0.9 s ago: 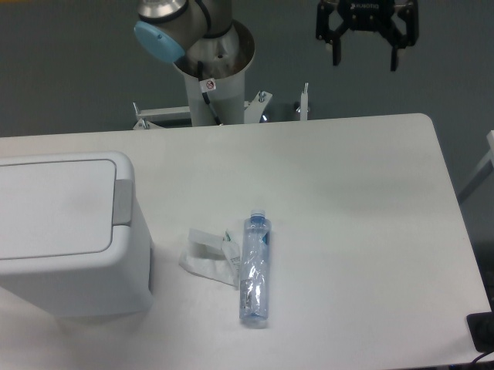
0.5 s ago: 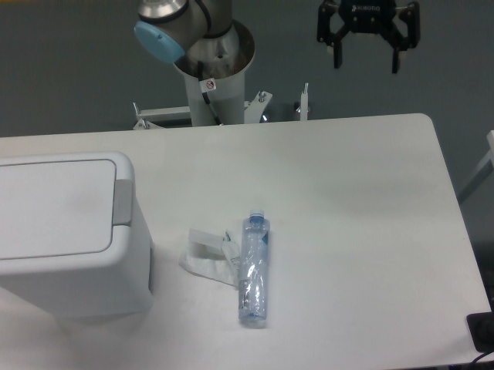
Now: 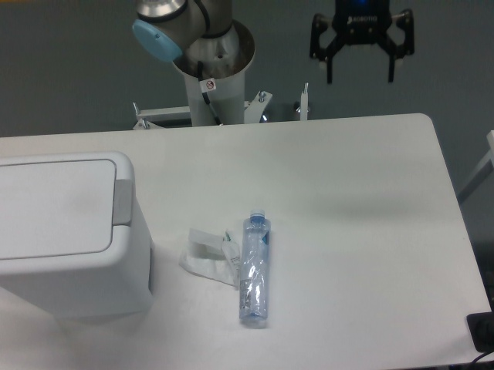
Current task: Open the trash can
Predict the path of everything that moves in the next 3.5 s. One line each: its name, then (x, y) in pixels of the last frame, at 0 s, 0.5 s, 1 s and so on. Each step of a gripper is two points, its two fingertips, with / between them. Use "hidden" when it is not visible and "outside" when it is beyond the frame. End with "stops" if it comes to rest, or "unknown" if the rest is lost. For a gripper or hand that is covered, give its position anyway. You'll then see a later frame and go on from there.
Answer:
gripper: (389, 76)/(334, 77) (353, 113)/(296, 118) (248, 171)/(193, 170) (195, 205)/(137, 200) (182, 207)/(124, 201) (183, 211)/(125, 205) (184, 211)/(127, 204) (228, 192)/(161, 187)

